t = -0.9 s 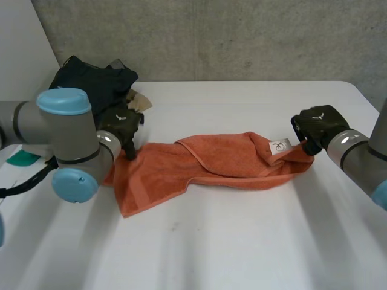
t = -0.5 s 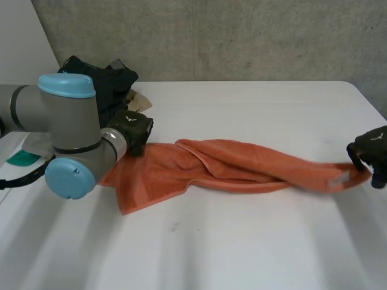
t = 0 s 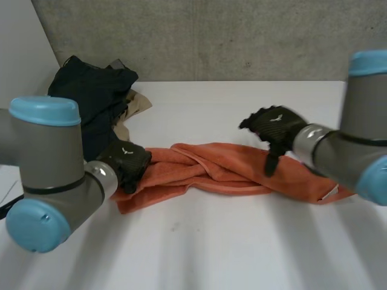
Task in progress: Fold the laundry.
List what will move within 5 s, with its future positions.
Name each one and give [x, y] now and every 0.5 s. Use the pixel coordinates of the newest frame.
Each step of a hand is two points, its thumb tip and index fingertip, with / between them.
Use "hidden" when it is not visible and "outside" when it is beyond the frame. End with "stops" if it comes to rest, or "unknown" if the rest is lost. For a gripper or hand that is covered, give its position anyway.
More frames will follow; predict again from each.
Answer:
orange towel: [219, 175] [213, 167] [221, 129] [222, 122] [218, 133] [213, 143] [214, 144] [216, 151] [219, 170] [220, 182] [216, 160]
left robot hand: [129, 192]/[143, 172] [119, 164]/[140, 114] [133, 124]/[143, 101] [149, 130]/[154, 115] [147, 158]/[156, 135] [134, 181]/[148, 146] [130, 171]/[140, 149] [123, 169]/[134, 156] [108, 192]/[129, 173] [99, 198]/[125, 175] [112, 137]/[124, 123]
right robot hand: [268, 175]/[240, 127] [248, 131]/[239, 119] [282, 52]/[275, 43] [298, 74]/[290, 66] [294, 136]/[284, 120] [286, 180]/[271, 152] [287, 193]/[274, 166] [303, 197]/[290, 174] [338, 203]/[318, 183] [358, 210]/[332, 190] [314, 221]/[292, 187]

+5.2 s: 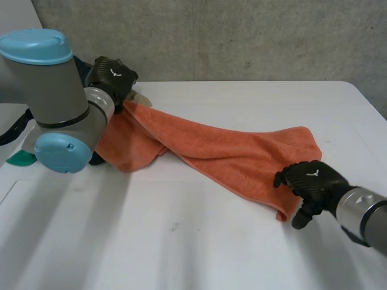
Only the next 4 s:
orange towel: [214, 152] [209, 152] [229, 195] [224, 21] [225, 120] [225, 145] [218, 158] [210, 157] [225, 173]
left robot hand: [117, 112]/[124, 102] [112, 116]/[125, 103] [94, 237]/[124, 219] outside [123, 150]/[131, 133] [118, 165]/[128, 149] [116, 159]/[126, 145] [115, 152]/[123, 140] [112, 202]/[127, 186]
right robot hand: [296, 226]/[276, 185] [293, 206]/[285, 192] [363, 227]/[343, 215] outside [353, 129]/[343, 120] [353, 169]/[333, 146] [340, 192]/[319, 163] [334, 180]/[323, 163] [364, 191]/[355, 184]

